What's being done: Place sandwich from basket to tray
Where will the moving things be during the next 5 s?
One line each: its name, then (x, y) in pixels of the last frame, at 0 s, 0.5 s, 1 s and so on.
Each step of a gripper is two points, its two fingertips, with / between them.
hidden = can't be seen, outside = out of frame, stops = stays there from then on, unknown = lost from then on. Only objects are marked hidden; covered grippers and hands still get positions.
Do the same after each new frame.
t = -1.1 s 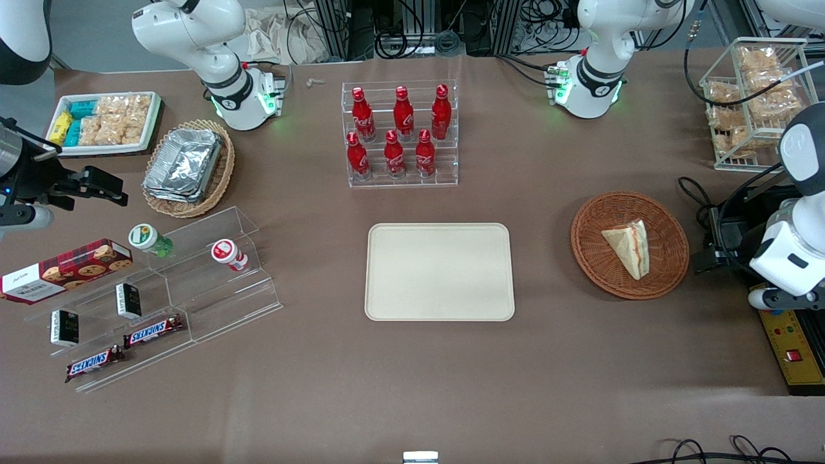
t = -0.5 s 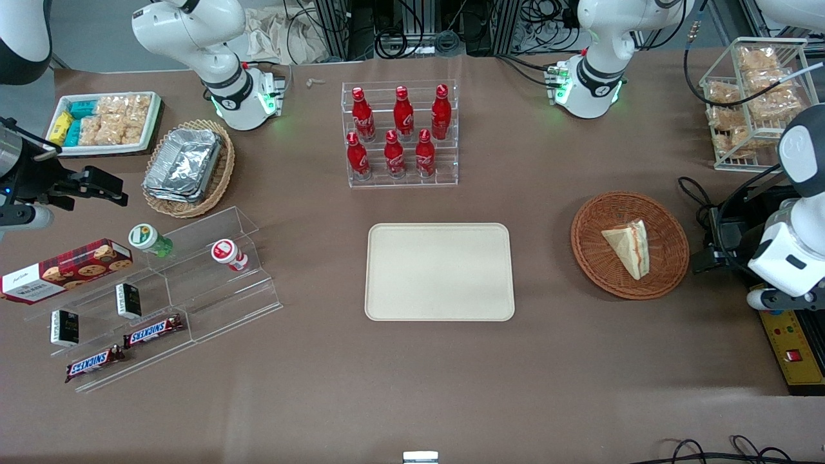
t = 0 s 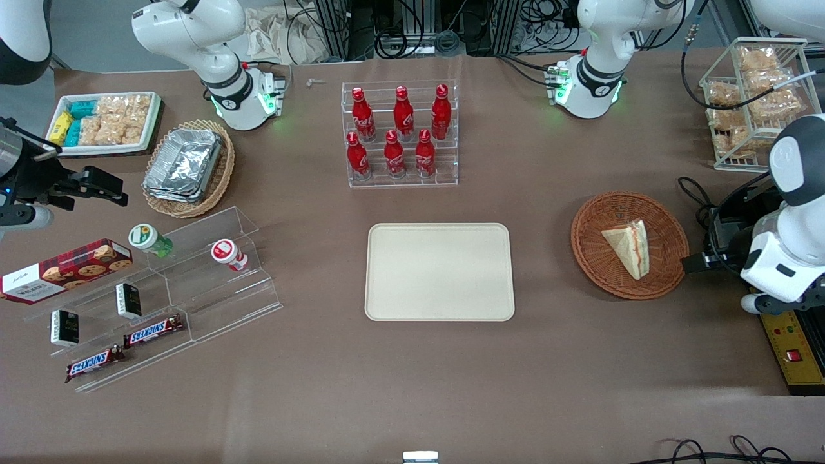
wrapped triangular sandwich: (629, 246) (629, 246) (629, 246) (629, 246) (629, 246) (629, 246) (629, 246) (630, 246) (643, 241) (658, 239) (631, 241)
gripper: (687, 270)/(733, 262) (677, 264)/(719, 249) (662, 254)/(700, 239) (639, 251)/(673, 238) (629, 250)/(662, 238) (623, 251)/(655, 239) (622, 250)/(645, 241) (627, 248)/(637, 244) (638, 241)/(647, 238) (663, 240)/(675, 237) (634, 239)/(648, 239)

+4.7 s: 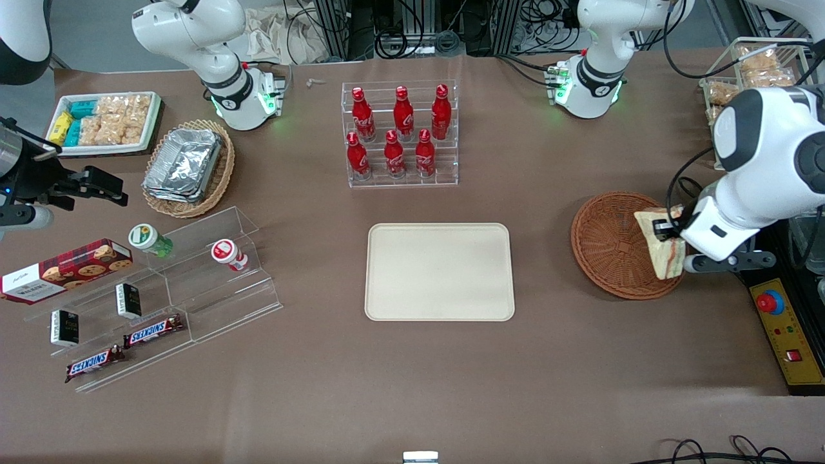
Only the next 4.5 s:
wrapped triangular sandwich: (663, 240) (606, 242) (541, 254) (499, 260) (490, 263) stops
gripper: (660, 238)/(674, 237) (608, 241)/(622, 241) (532, 252)/(545, 251) (492, 256)/(504, 256) (486, 260)/(497, 260) (482, 259)/(502, 261) (482, 263)/(517, 265) (551, 276)/(595, 276) (636, 261)/(686, 261) (696, 229)/(750, 225)

